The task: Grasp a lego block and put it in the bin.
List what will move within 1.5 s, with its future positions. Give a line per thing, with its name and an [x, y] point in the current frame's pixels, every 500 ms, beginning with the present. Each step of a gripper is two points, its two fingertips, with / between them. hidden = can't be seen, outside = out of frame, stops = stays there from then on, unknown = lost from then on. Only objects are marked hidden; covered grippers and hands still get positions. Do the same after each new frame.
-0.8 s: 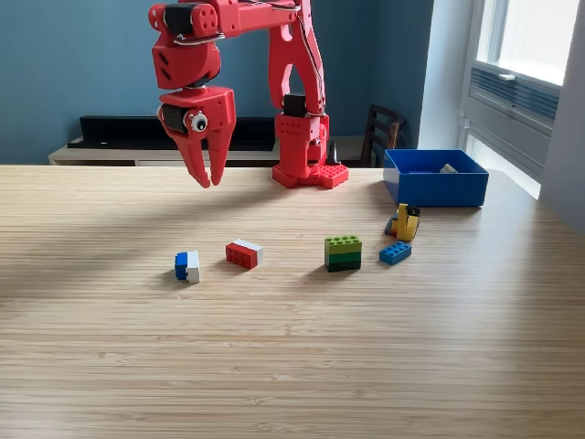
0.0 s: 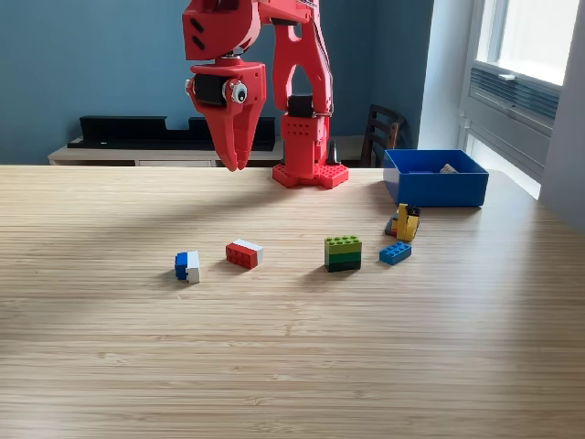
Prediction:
gripper: [240, 172]/[237, 173] [272, 175]/[270, 176] [336, 176]/[336, 178] [355, 179]/[358, 181]

